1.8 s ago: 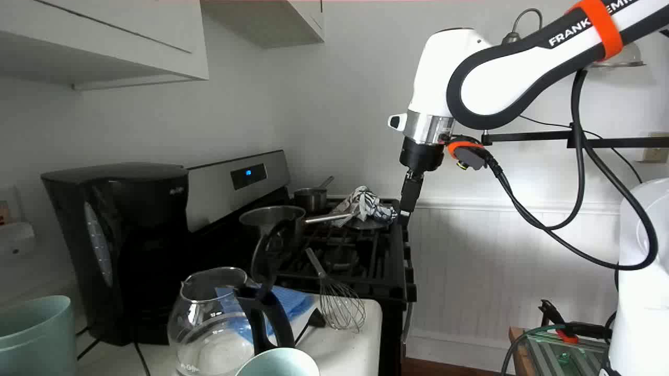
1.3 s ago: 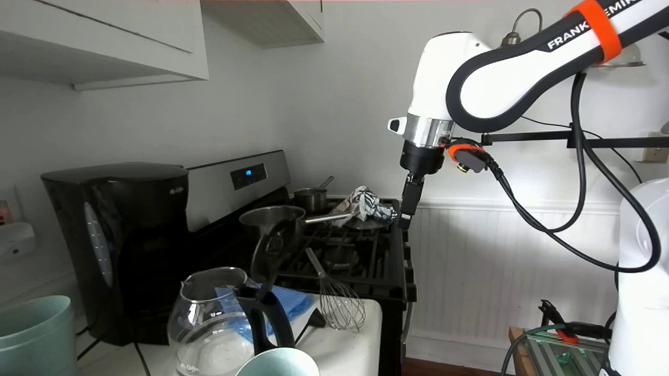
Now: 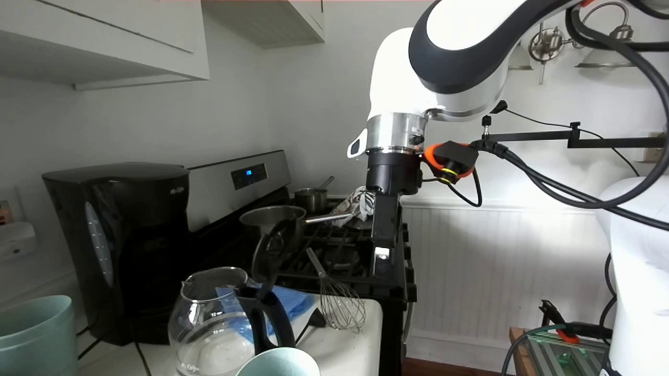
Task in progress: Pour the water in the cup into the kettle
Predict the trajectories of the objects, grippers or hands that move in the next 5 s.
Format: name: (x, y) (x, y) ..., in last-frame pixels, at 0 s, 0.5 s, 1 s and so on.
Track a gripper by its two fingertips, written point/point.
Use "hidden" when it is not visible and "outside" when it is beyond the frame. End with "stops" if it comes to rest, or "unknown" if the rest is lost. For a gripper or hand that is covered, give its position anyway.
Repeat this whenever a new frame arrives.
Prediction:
mint green cup: (278, 369) (278, 369) (278, 369) (278, 369) (278, 369) (278, 369) (292, 367) (307, 366) (325, 360) (360, 327) (378, 296)
gripper: (388, 267)/(382, 277) (375, 269)/(368, 278) (353, 303)/(341, 317) (324, 328)/(302, 351) (305, 343)/(276, 371) (300, 361)/outside outside outside (337, 355)/(336, 357) (371, 301)/(371, 302) (378, 259)/(378, 261)

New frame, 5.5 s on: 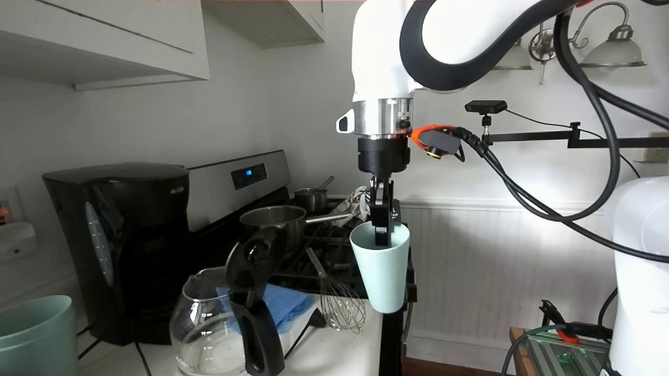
mint green cup: (382, 264) (366, 242) (332, 211) (298, 205) (268, 203) (257, 205) (256, 208) (250, 212) (243, 212) (229, 207) (228, 204)
gripper: (382, 242)/(381, 243) (371, 226)/(371, 227) (341, 193)/(340, 194) (304, 188)/(303, 189) (280, 184)/(279, 185) (268, 185)/(266, 186) (268, 186)/(267, 187) (262, 192)/(260, 194) (253, 190)/(252, 192) (240, 182)/(239, 184) (238, 180)/(237, 182)

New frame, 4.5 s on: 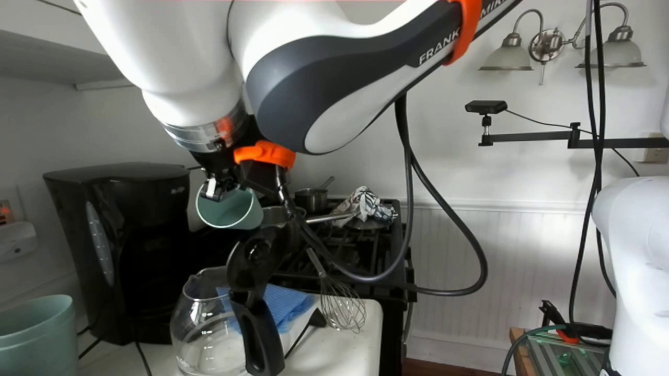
mint green cup: (229, 207) (228, 204) (225, 201) (223, 199) (223, 198) (221, 205) (213, 217) (216, 220) (239, 222) (263, 226) (280, 234)
gripper: (240, 183)/(239, 185) (238, 180)/(237, 182) (235, 177)/(234, 179) (231, 174)/(231, 176) (232, 174)/(231, 176) (232, 180)/(231, 182) (225, 194)/(224, 196) (226, 199)/(224, 201) (252, 195)/(251, 196) (276, 205)/(275, 207) (291, 216)/(290, 217)

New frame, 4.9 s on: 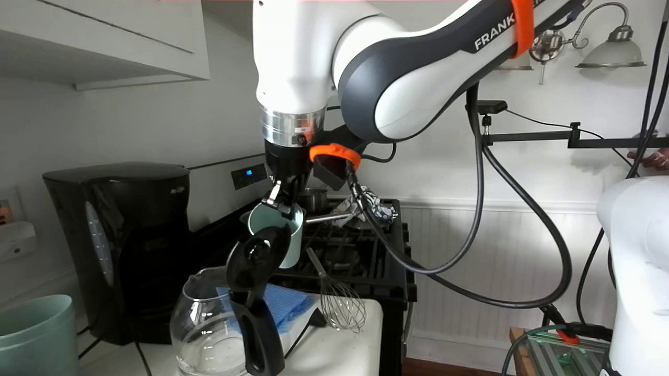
mint green cup: (277, 233) (296, 241) (314, 250) (319, 263) (316, 282) (308, 320) (298, 349) (293, 364) (288, 367) (282, 366) (280, 366)
gripper: (288, 214)/(287, 216) (306, 222)/(305, 223) (321, 228)/(320, 229) (322, 240)/(322, 241) (313, 256)/(313, 257) (306, 291)/(306, 293) (302, 333)/(302, 335) (296, 354)/(296, 357) (294, 360)/(294, 363) (278, 348)/(278, 365) (278, 328)/(272, 371)

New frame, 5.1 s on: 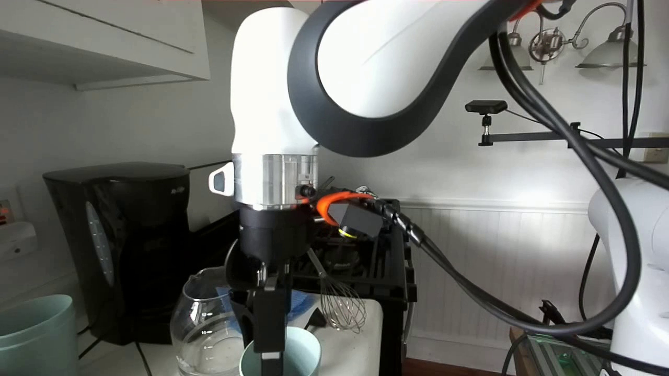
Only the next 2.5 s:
gripper: (279, 325)/(273, 370) (281, 290)/(265, 335) (285, 256)/(272, 278) (264, 241)/(263, 242) (255, 239)/(255, 240) (264, 209)/(256, 217)

